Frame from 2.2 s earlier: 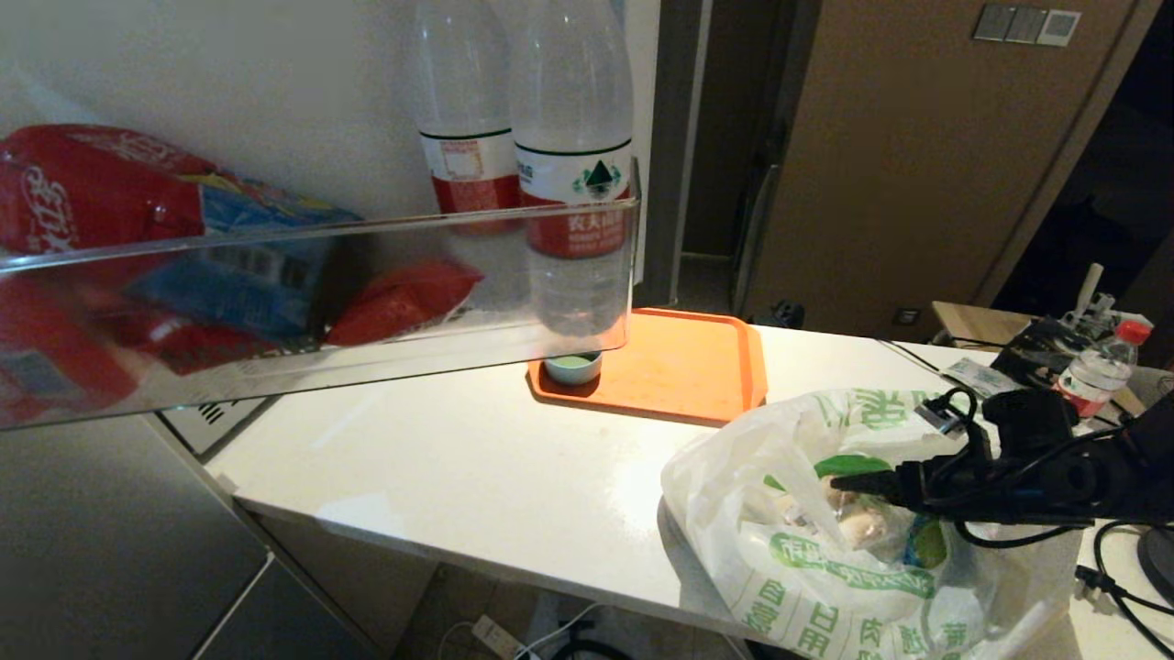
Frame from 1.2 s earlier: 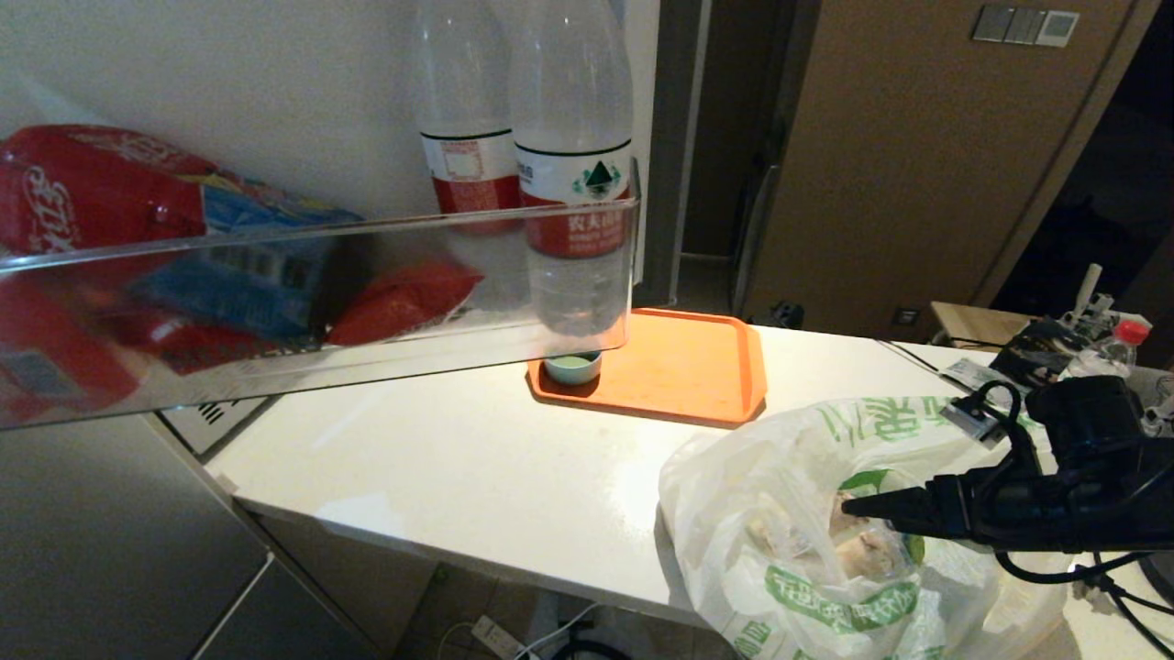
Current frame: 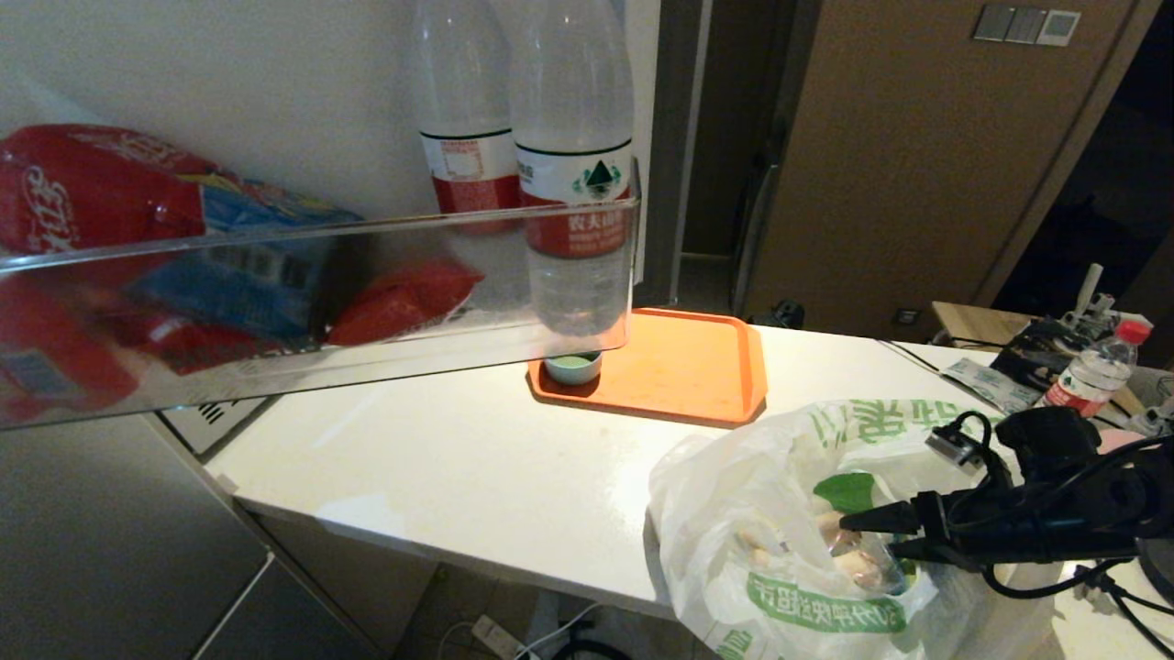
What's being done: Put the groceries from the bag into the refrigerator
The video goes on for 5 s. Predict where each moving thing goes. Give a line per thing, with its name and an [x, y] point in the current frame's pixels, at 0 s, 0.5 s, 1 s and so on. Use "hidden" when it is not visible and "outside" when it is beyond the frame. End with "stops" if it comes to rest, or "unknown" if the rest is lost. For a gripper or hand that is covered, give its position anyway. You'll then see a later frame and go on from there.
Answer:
clear pack of king oyster mushrooms: [858, 554] [856, 554] [854, 555] [849, 551] [848, 548] [846, 543] [858, 527] [862, 517] [851, 518] [842, 520] [841, 529]
robot's right gripper: [894, 535] [896, 561] [892, 556] [885, 544] [885, 536] [885, 539] [900, 511] [970, 467] [990, 484] [974, 503] [962, 517]

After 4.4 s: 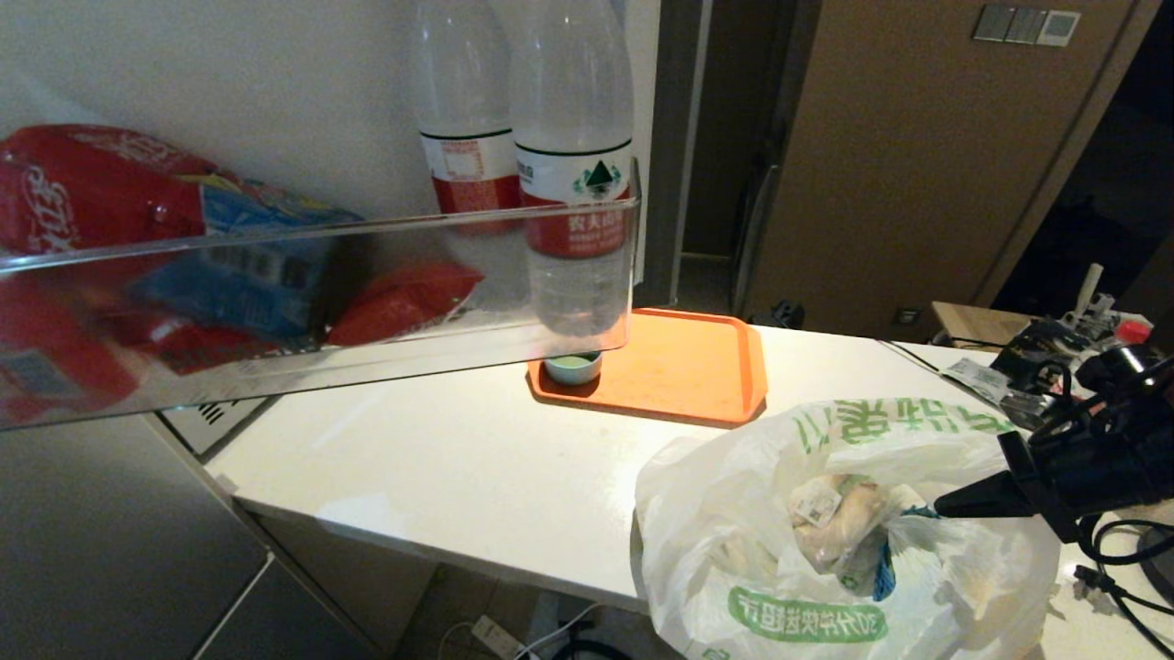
robot's right gripper: [976, 501] [966, 513] [948, 519] [933, 485] [912, 488] [894, 480] [874, 476] [852, 474] [845, 468] [841, 481] [839, 485]

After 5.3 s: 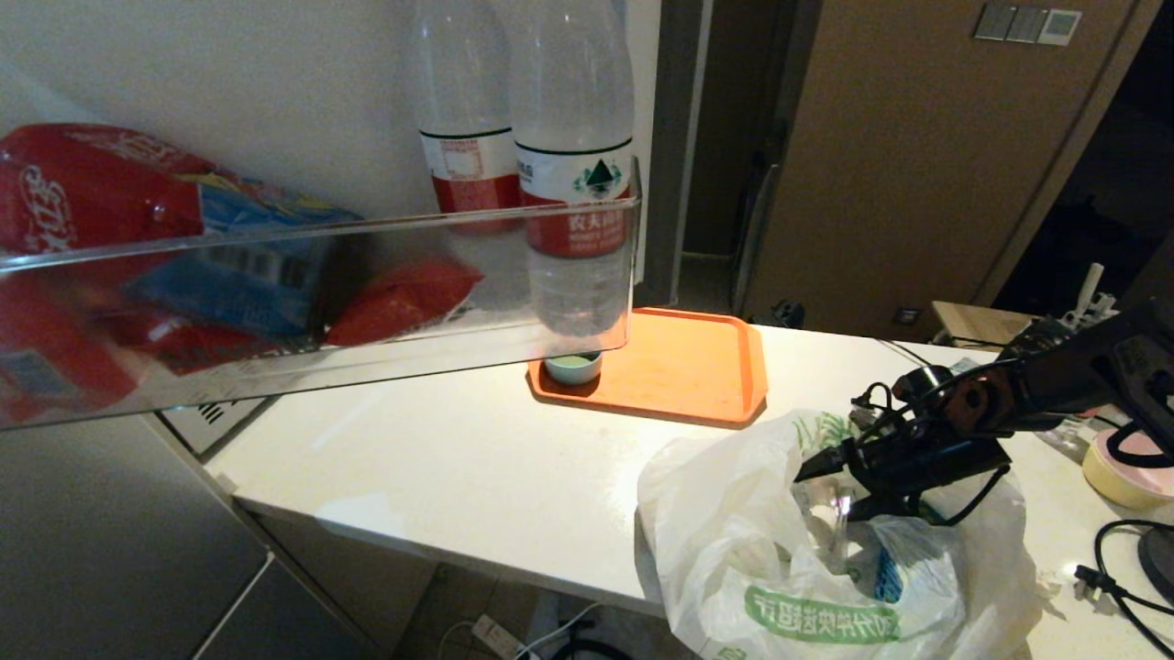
clear pack of king oyster mushrooms: [833, 524] [833, 526] [836, 528] [840, 521] [863, 540] [892, 560] [923, 579] [963, 594] [1024, 574] [1061, 584] [1098, 594]
robot's right gripper: [832, 490] [828, 493] [828, 494] [835, 480] [870, 492] [913, 533] [988, 568] [1046, 600] [1118, 563] outside outside

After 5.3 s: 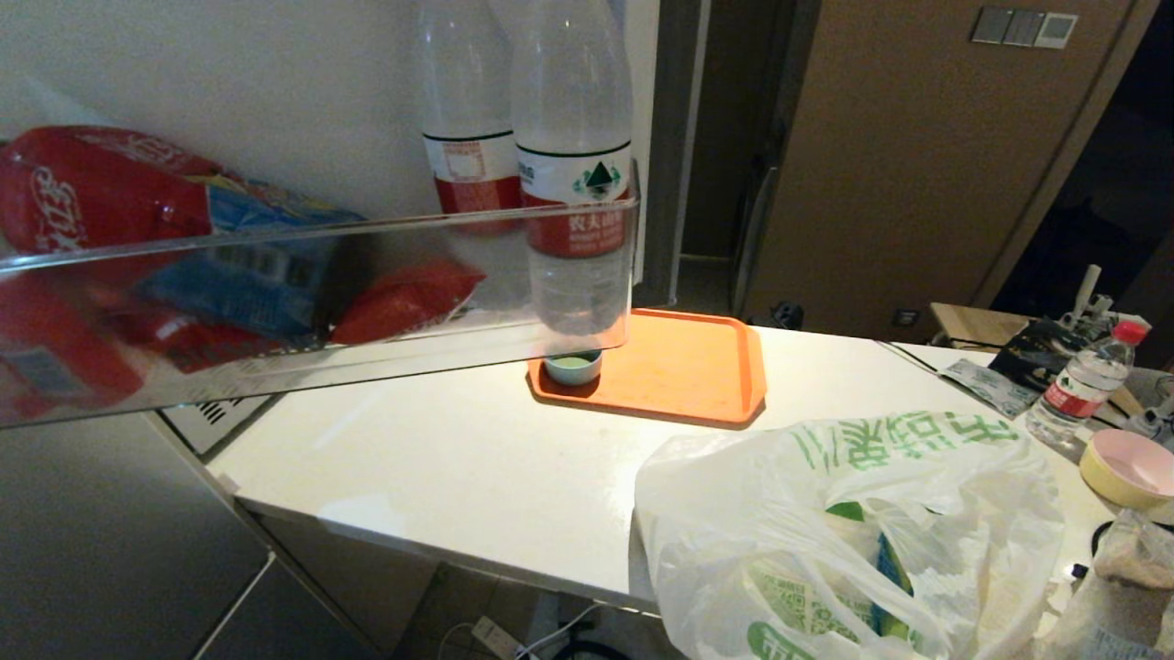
clear pack of king oyster mushrooms: [1123, 601] [1096, 635] [1112, 632] [1127, 628] stops
white plastic bag with green print: [849, 548] [849, 548] [849, 548] [840, 526] [823, 490] [807, 454] [802, 441] stops

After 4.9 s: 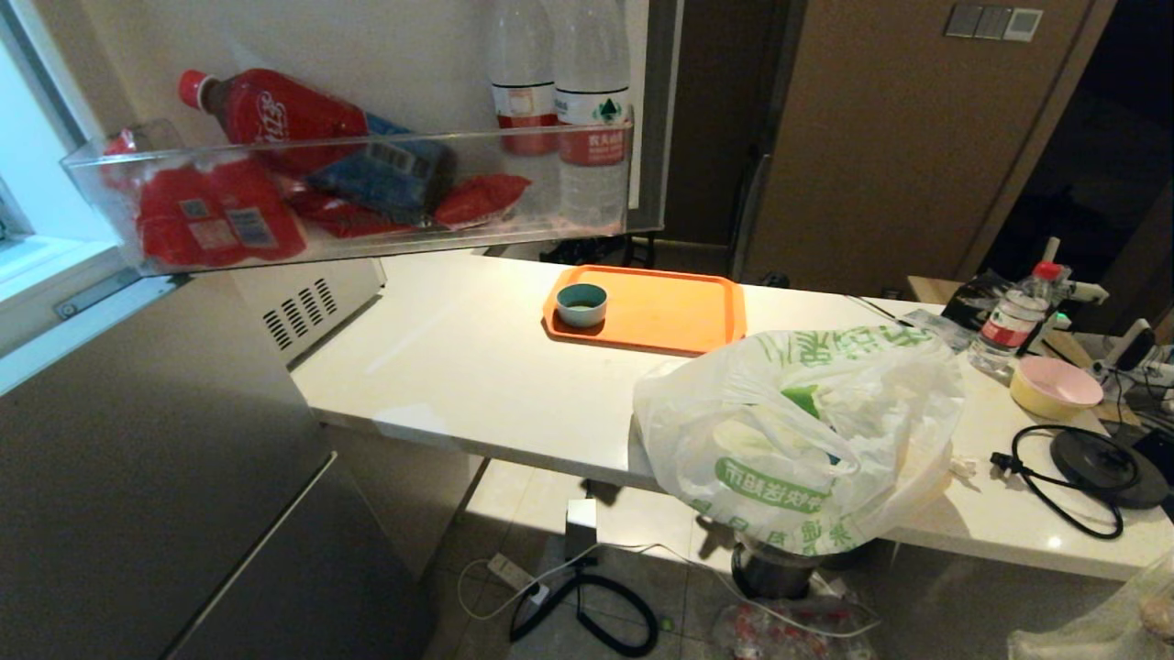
robot's left gripper: outside outside outside outside outside [182, 59] [401, 56] [511, 35] [530, 64] [545, 73] [550, 53]

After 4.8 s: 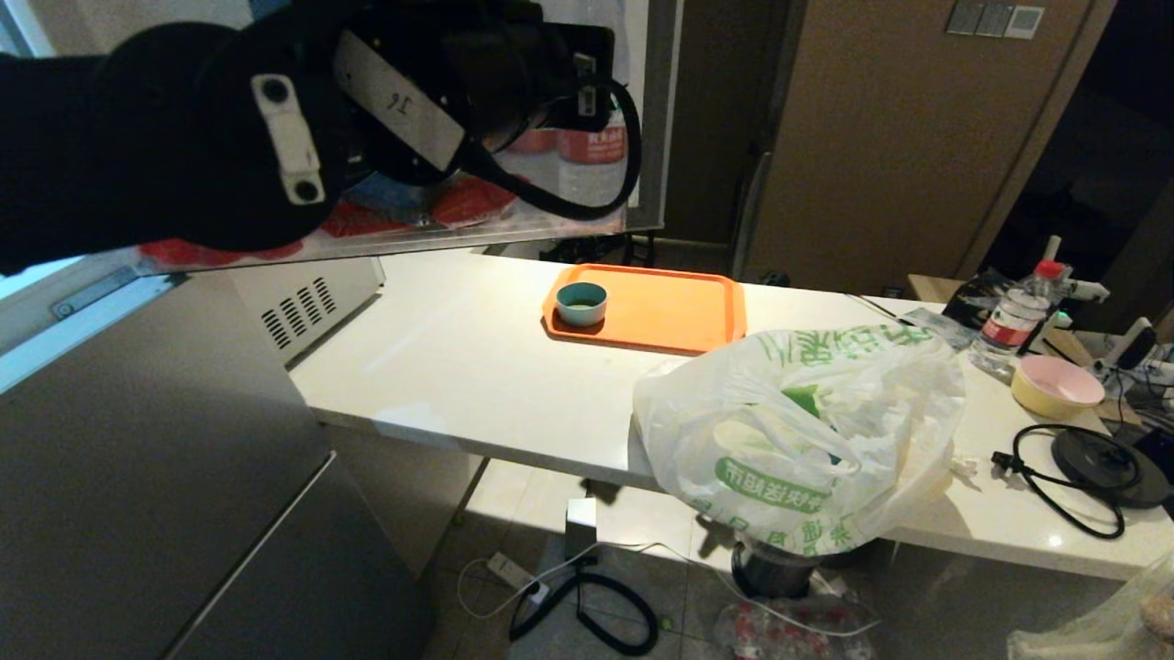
robot's left gripper: [552, 60] [548, 65] [514, 83] [512, 89] [511, 93] [522, 102] [530, 101] [513, 96] [524, 79] [521, 89] [513, 80]

